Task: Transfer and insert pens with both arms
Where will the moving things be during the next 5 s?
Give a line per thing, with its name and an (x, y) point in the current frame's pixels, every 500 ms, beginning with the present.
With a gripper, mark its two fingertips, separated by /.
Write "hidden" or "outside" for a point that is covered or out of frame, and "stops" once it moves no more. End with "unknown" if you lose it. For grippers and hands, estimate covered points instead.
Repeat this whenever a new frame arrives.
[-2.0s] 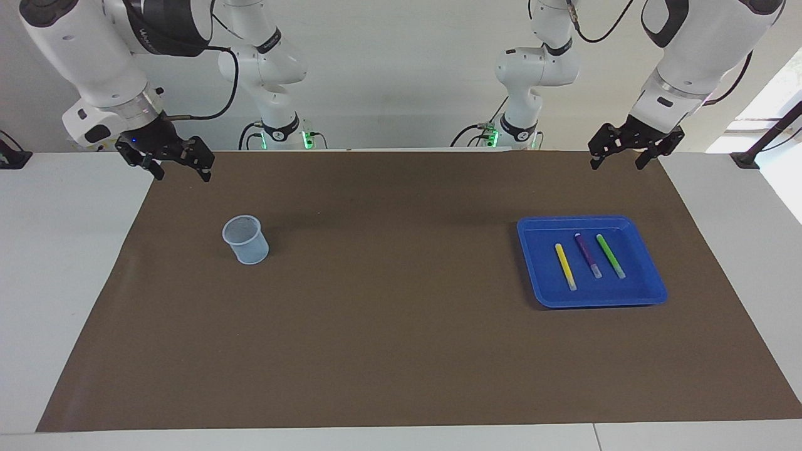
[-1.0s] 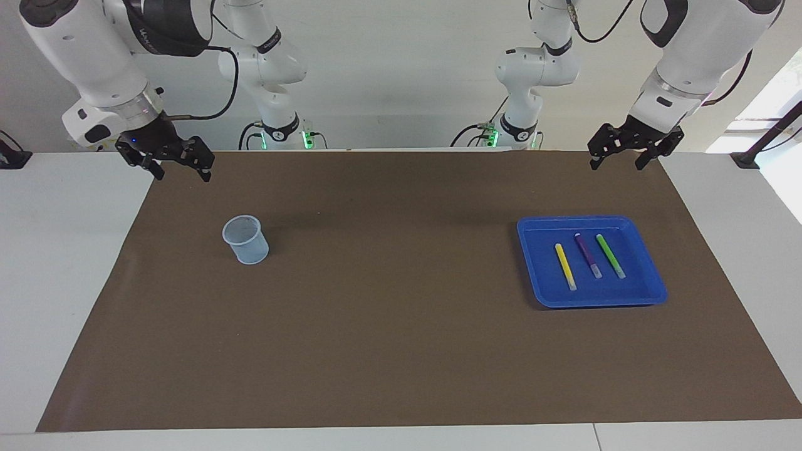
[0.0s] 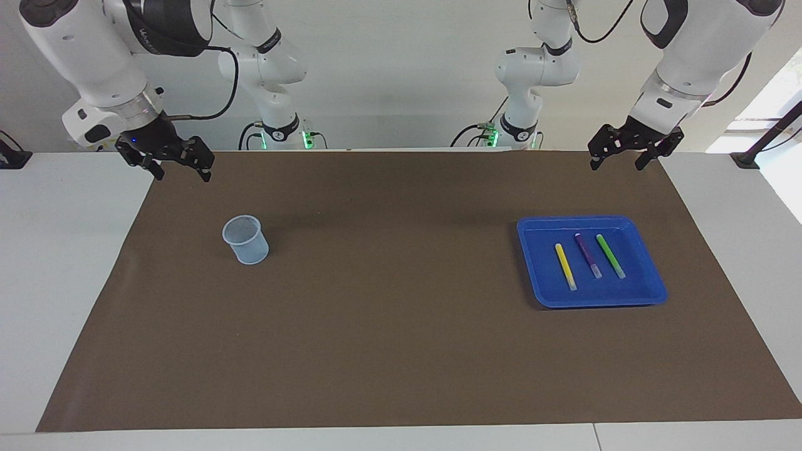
green pen: (610, 256) (610, 256) (610, 256) (610, 256) (610, 256) (610, 256) (613, 256) (615, 255) (598, 242) (554, 215) (485, 186)
robot's left gripper: (596, 166)/(638, 166) (598, 171)/(639, 170) (608, 195)/(645, 194) (603, 243)/(636, 243) (604, 258)/(635, 257) (605, 261)/(632, 260) (613, 263)/(620, 262) (614, 263)/(620, 263) (613, 255)/(619, 254) (559, 225)/(564, 221) (491, 191)/(493, 185)
robot's right gripper: (162, 176)/(206, 178) (162, 176)/(206, 178) (162, 176)/(206, 178) (162, 176)/(206, 178) (162, 176)/(206, 178) (162, 176)/(206, 178) (162, 176)/(206, 178) (162, 176)/(206, 178) (161, 176)/(206, 178) (170, 172)/(215, 173) (246, 163)/(287, 150)

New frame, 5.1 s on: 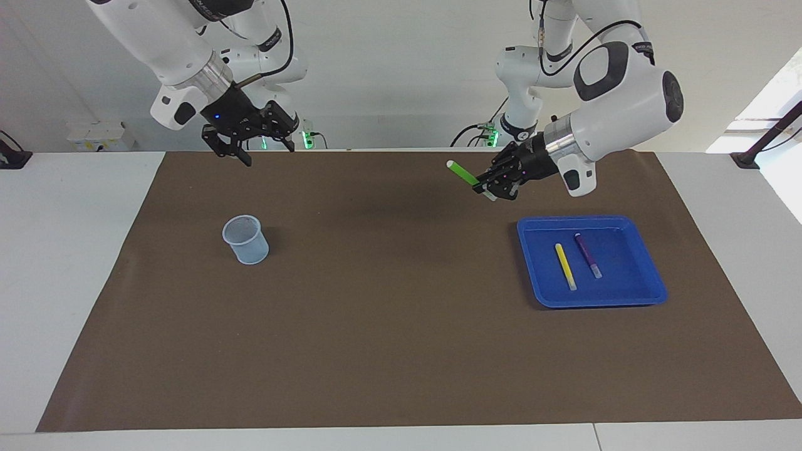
green pen: (471, 180) (418, 179) (403, 172) (399, 168) (398, 167) (397, 167) (380, 169) (300, 183) (242, 206) (235, 229) (238, 235)
robot's left gripper: (478, 190)/(479, 184) (424, 187)/(424, 181) (406, 179)/(405, 173) (403, 176)/(402, 170) (403, 175)/(402, 169) (403, 175)/(402, 169) (405, 178)/(403, 157) (419, 189)/(415, 156) (463, 209)/(461, 180) (516, 221)/(526, 200) (565, 231)/(586, 220)
robot's right gripper: (252, 162)/(292, 149) (309, 162)/(344, 148) (361, 157)/(394, 146) (369, 159)/(397, 150) (376, 160)/(391, 155) (380, 159)/(386, 157) (379, 159)/(385, 157) (279, 177)/(286, 174) (234, 197)/(242, 194) (228, 226)/(235, 223) (228, 225)/(236, 221)

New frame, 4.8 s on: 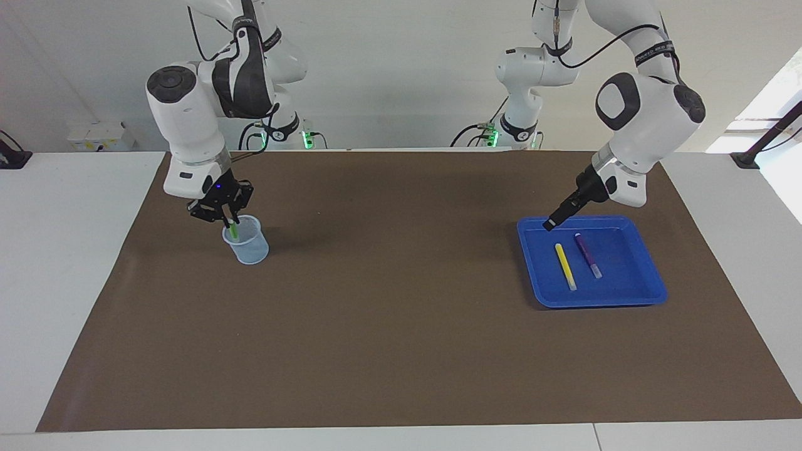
purple pen: (588, 254) (588, 254) (588, 254) (588, 254) (590, 255) (593, 249) (553, 220) (492, 196) (440, 175) (414, 160) (409, 157)
robot's left gripper: (550, 228)/(567, 213) (577, 244)/(606, 238) (581, 263)/(615, 267) (578, 268)/(607, 272) (590, 271)/(596, 272) (591, 266)/(597, 267) (565, 239)/(571, 238) (495, 207)/(498, 202) (442, 190)/(442, 183) (425, 173)/(425, 167) (420, 172)/(420, 166)
robot's right gripper: (228, 225)/(235, 222) (220, 227)/(242, 217) (245, 184)/(282, 162) (273, 167)/(302, 148) (328, 158)/(357, 146) (344, 156)/(372, 146) (350, 157)/(378, 148) (366, 157)/(393, 149) (376, 160)/(403, 150) (382, 157)/(411, 147) (392, 155)/(416, 145)

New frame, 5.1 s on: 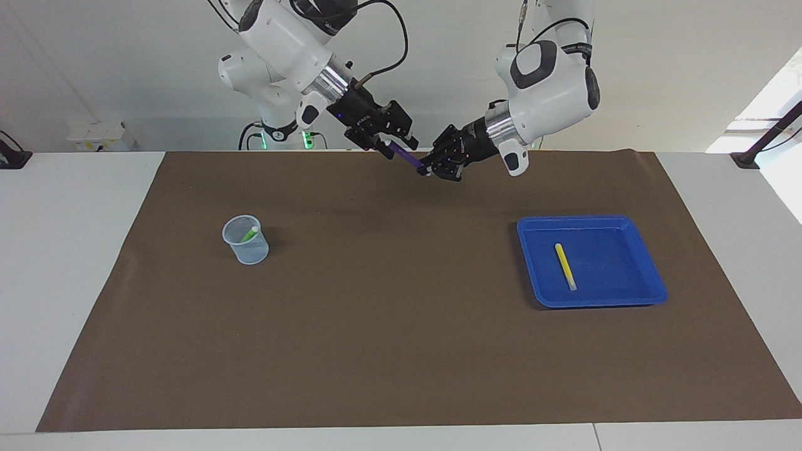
purple pen: (409, 157) (408, 158) (391, 157) (329, 163) (249, 189) (235, 214) (237, 227) (247, 236) stops
yellow pen: (565, 267) (565, 267) (565, 267) (565, 267) (565, 267) (565, 267) (565, 267) (565, 267) (563, 267) (564, 261) (545, 234)
robot's left gripper: (420, 172)/(420, 166) (422, 173)/(421, 167) (422, 175)/(421, 160) (468, 199)/(465, 168) (518, 212)/(525, 188) (547, 237)/(573, 222) (555, 256)/(585, 254) (548, 265)/(577, 266) (560, 269)/(568, 269) (562, 266)/(567, 266) (552, 239)/(557, 238)
robot's right gripper: (393, 155)/(416, 147) (401, 156)/(408, 153) (397, 153)/(403, 151) (323, 159)/(330, 156) (239, 191)/(247, 188) (230, 220)/(237, 216) (227, 225)/(238, 220) (230, 202)/(265, 180) (263, 179)/(291, 154) (316, 170)/(342, 152) (334, 168)/(360, 153)

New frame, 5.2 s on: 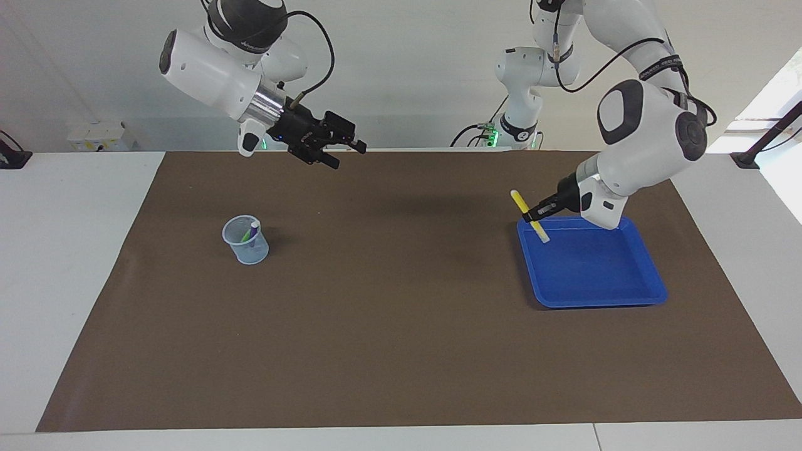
yellow pen: (530, 215) (461, 186) (428, 173) (418, 165) (416, 164) (417, 163) (406, 166) (316, 174) (237, 188) (232, 216) (244, 233)
robot's left gripper: (525, 218)/(529, 215) (455, 187)/(457, 182) (426, 177)/(426, 171) (416, 170)/(416, 164) (416, 169)/(415, 163) (417, 172)/(417, 161) (429, 184)/(426, 151) (433, 183)/(429, 151) (448, 192)/(445, 162) (504, 197)/(519, 177) (570, 181)/(606, 175)
robot's right gripper: (340, 164)/(366, 150) (376, 160)/(403, 147) (390, 156)/(418, 143) (398, 161)/(415, 153) (400, 164)/(409, 160) (402, 164)/(408, 162) (393, 166)/(399, 163) (313, 173)/(319, 170) (227, 194)/(235, 190) (228, 217)/(235, 214) (220, 222)/(237, 214)

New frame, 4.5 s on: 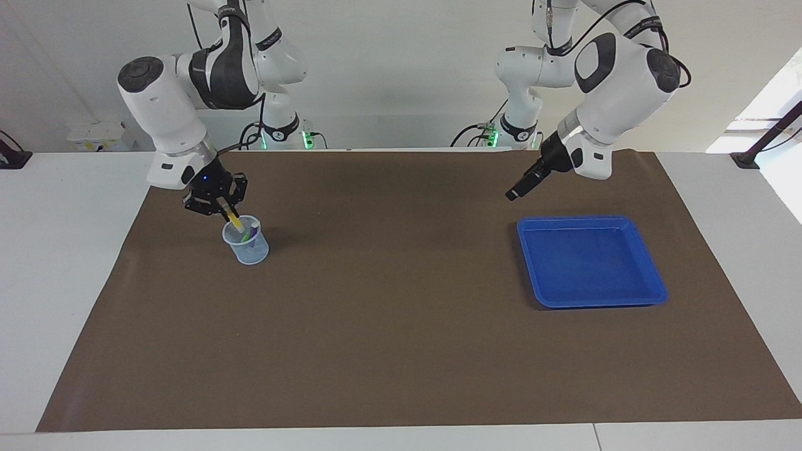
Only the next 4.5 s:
yellow pen: (233, 219) (246, 234) stops
robot's left gripper: (511, 197)/(528, 178) (575, 177)/(612, 172) (605, 142)/(648, 144) (600, 166)/(642, 167) stops
robot's right gripper: (228, 219)/(235, 215) (218, 223)/(238, 214) (191, 199)/(233, 186) (167, 172)/(213, 163) (162, 184)/(209, 177) (145, 174)/(193, 169) stops

